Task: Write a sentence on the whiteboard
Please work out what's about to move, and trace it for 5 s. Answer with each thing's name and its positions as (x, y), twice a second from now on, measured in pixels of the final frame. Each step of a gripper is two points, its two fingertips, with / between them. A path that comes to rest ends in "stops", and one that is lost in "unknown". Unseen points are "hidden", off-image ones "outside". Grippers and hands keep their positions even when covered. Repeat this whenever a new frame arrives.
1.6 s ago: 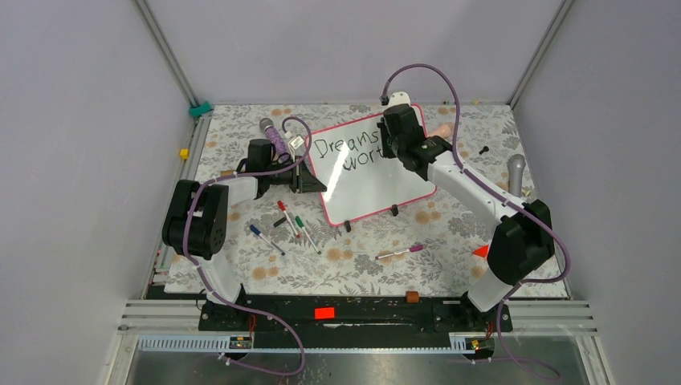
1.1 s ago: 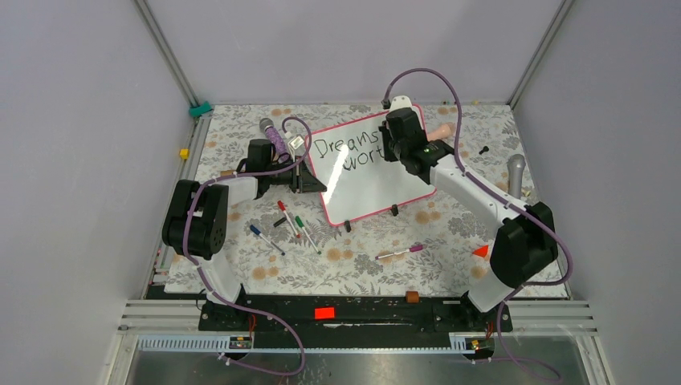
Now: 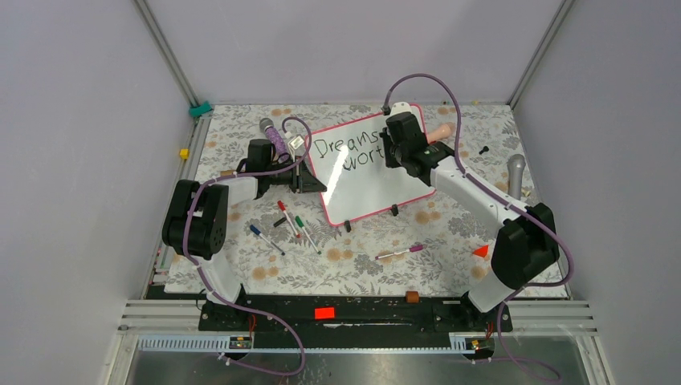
black marker: (388, 151) (390, 147) (390, 145) (395, 151) (403, 153) (402, 170) (403, 168) (403, 170) (400, 173) (390, 177) (373, 186)
robot's right gripper: (390, 155)/(392, 154) (389, 148)/(390, 148) (393, 146)/(395, 146) (396, 155)/(398, 155) (400, 149)/(402, 149) (396, 170)/(398, 170) (399, 167)/(401, 167) (400, 168)/(401, 168) (395, 169)/(397, 168) (385, 172)/(387, 172) (366, 186)/(367, 186)

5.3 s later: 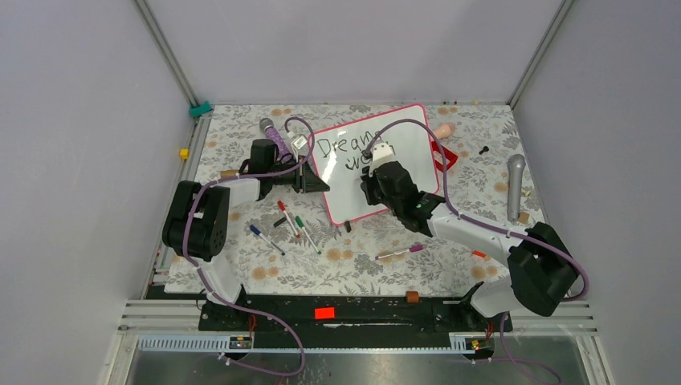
black marker: (367, 188) (365, 186) (363, 184) (360, 183) (358, 184) (355, 185) (356, 191) (358, 190) (355, 183) stops

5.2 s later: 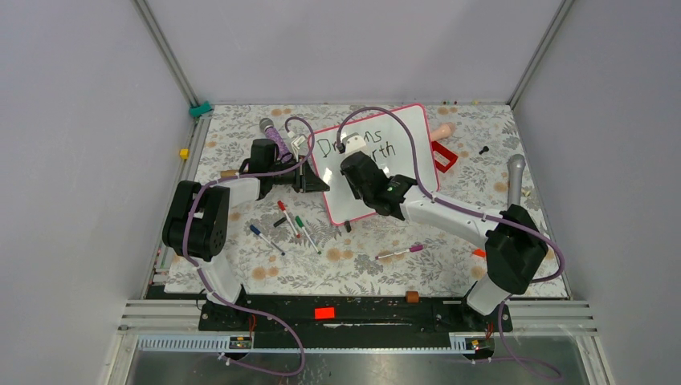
black marker: (352, 181) (351, 183) (354, 185) (362, 184) (376, 184) (380, 184) (383, 176) (382, 182) (378, 180) (375, 175) (372, 171)
robot's right gripper: (360, 180)/(361, 179) (359, 185)/(361, 184) (358, 188)/(360, 187) (366, 183)/(368, 183) (374, 182)/(376, 181) (377, 182)/(379, 181) (378, 173)/(380, 173) (377, 183)/(379, 182) (377, 183)/(379, 182) (375, 176)/(377, 175) (373, 169)/(375, 169)

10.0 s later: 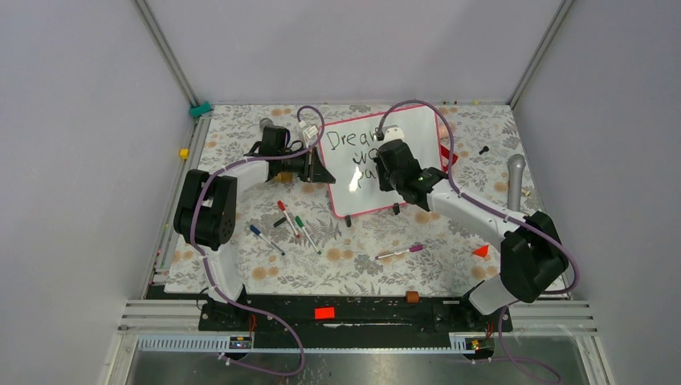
black marker: (381, 174) (381, 175) (381, 168) (387, 167) (391, 168) (392, 169) (392, 169) (392, 171) (393, 174) (394, 176) (401, 181)
robot's right gripper: (383, 176)/(385, 176) (384, 178)/(385, 178) (383, 169)/(385, 168) (387, 166)/(389, 166) (393, 169)/(395, 168) (393, 169)/(395, 169) (393, 169)/(395, 168) (393, 168)/(394, 168) (393, 168)/(394, 168) (394, 179)/(395, 179) (399, 181)/(401, 180)

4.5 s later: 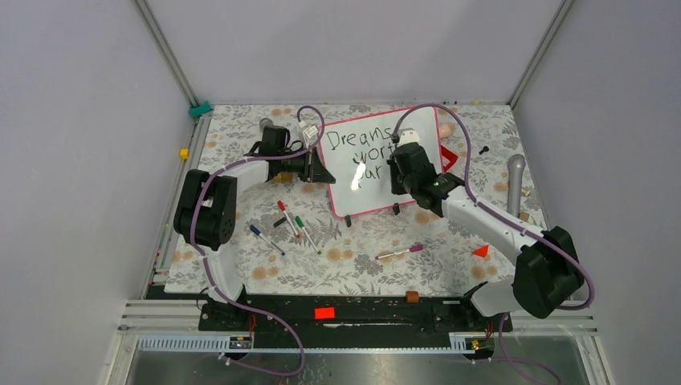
black marker: (394, 177) (402, 182) (404, 184) (406, 179) (408, 179) (406, 179) (397, 174) (391, 173) (390, 171) stops
robot's right gripper: (394, 179)/(396, 179) (400, 182)/(401, 181) (402, 186)/(404, 186) (404, 180)/(406, 179) (407, 180)/(409, 180) (406, 179)/(408, 179) (396, 173)/(398, 173) (392, 174)/(394, 173) (392, 168)/(393, 167) stops

